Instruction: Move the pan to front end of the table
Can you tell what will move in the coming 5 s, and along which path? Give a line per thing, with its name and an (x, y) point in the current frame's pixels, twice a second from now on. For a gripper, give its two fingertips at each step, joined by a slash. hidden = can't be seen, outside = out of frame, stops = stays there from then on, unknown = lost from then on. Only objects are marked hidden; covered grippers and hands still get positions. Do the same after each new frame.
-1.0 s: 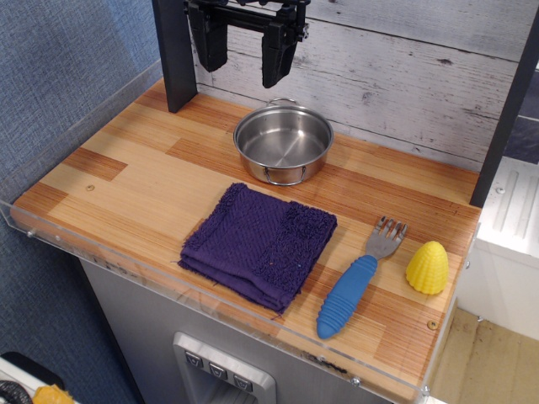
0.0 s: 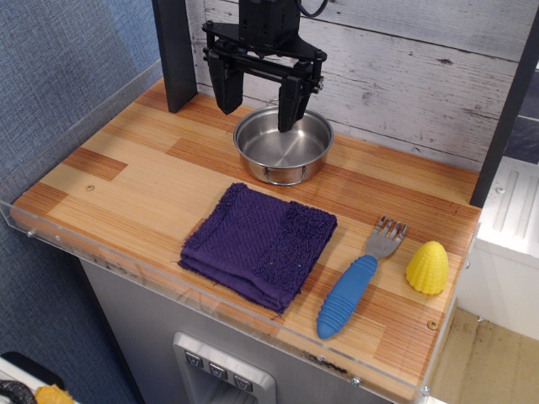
silver metal pan: (284, 144) (284, 144) (284, 144) (284, 144) (285, 146) (273, 136) (258, 109) (171, 106) (72, 166) (92, 179) (121, 180)
black robot gripper: (230, 111)/(286, 130) (240, 118)/(297, 137) (270, 149)/(325, 166) (293, 160)/(344, 178) (310, 169)/(335, 183) (304, 150)/(320, 159) (289, 112)/(304, 121) (199, 112)/(212, 120) (99, 173)/(111, 178) (119, 188)/(131, 194) (148, 191)/(161, 197)

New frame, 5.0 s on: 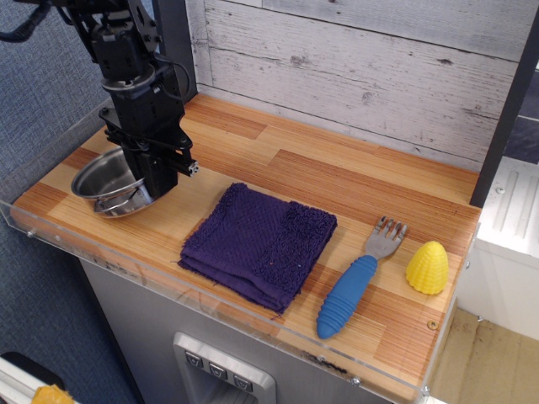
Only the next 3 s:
silver metal pan: (121, 180) (121, 182) (122, 184) (124, 198) stops
black robot gripper: (148, 191)/(161, 197) (150, 203)/(164, 210) (152, 210)/(165, 217) (141, 211)/(172, 229) (123, 157)/(168, 171) (118, 112)/(166, 134) (127, 100)/(180, 125)

